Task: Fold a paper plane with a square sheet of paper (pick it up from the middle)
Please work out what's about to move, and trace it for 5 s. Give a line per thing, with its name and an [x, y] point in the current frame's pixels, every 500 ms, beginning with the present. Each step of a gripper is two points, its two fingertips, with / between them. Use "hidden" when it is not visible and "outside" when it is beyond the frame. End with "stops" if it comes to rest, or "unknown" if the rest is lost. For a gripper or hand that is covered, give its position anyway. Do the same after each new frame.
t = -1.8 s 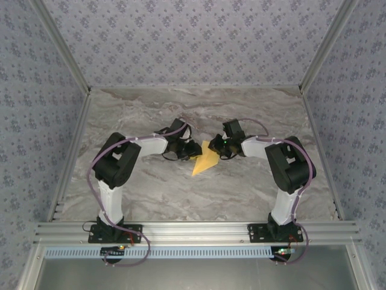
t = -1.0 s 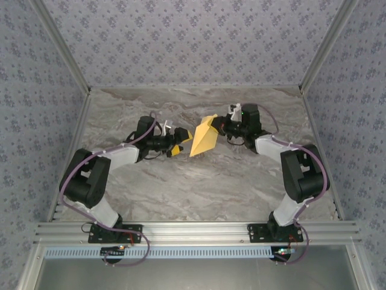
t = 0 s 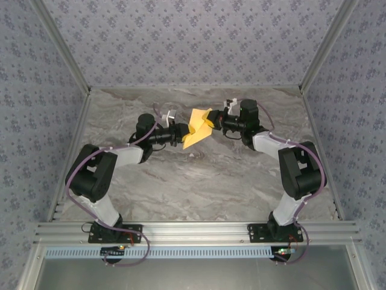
yellow folded paper: [198, 127] [193, 137] [189, 147] [187, 154] [187, 154] [190, 153] [198, 150] [198, 150] [200, 151] [203, 150] [203, 150]
robot's left gripper: [194, 132]/[195, 131] [189, 133]/[189, 133] [181, 148]/[184, 149] [179, 143]/[196, 142] [144, 149]/[160, 140] [146, 148]/[162, 139] [150, 150]/[165, 141] [165, 153]/[177, 143] [180, 158]/[190, 149] [189, 162]/[197, 154] [193, 159]/[197, 155]
robot's right gripper: [203, 117]/[203, 118] [220, 124]/[231, 133] [235, 137]/[248, 146] [224, 141]/[235, 146] [184, 155]/[186, 155] [190, 163]/[192, 163] [200, 159]/[203, 159] [203, 162]/[204, 163] [207, 163]/[208, 163] stops

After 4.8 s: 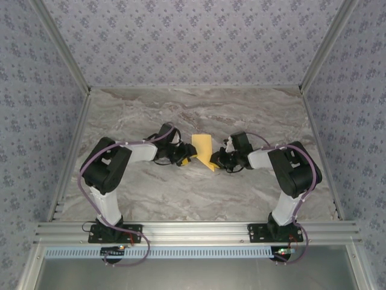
robot's left gripper: [190, 161]/[197, 155] [194, 156]/[198, 152] [193, 156]/[196, 153] [197, 155]/[199, 152] [199, 154]/[199, 153] stops
robot's right gripper: [209, 162]/[210, 162] [209, 162]/[210, 162] [209, 162]/[210, 162] [209, 162]/[210, 162] [210, 162]/[211, 162] [206, 155]/[215, 154] [206, 169]/[214, 161] [202, 163]/[209, 156] [203, 159]/[207, 155] stops

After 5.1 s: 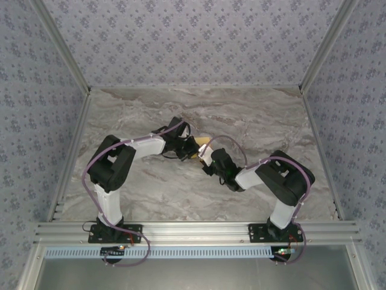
robot's left gripper: [199, 154]/[200, 153] [179, 145]/[185, 138] [193, 150]/[196, 147] [197, 152]/[199, 150] [200, 151]/[201, 149] [199, 153]/[201, 151] [199, 155]/[201, 154] stops
robot's right gripper: [203, 157]/[205, 155] [205, 155]/[206, 154] [205, 153]/[206, 153] [204, 159]/[205, 159] [204, 160]/[205, 160] [203, 159]/[203, 159] [202, 159]/[203, 159] [202, 159]/[202, 159] [201, 159]/[203, 159] [204, 161]/[208, 162] [203, 166]/[208, 164]

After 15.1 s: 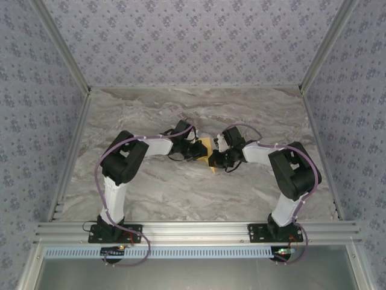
robot's left gripper: [206, 157]/[207, 156] [206, 157]/[207, 156] [205, 157]/[207, 156] [206, 157]/[207, 156] [205, 157]/[207, 156] [205, 157]/[207, 156] [206, 157]/[207, 156] [206, 156]/[208, 155] [202, 150]/[204, 150] [200, 145]/[202, 145] [198, 144]/[201, 144]
robot's right gripper: [209, 165]/[209, 165] [210, 167]/[210, 167] [214, 172]/[214, 172] [214, 167]/[214, 167] [209, 165]/[209, 165] [214, 177]/[214, 177] [210, 161]/[210, 161] stops

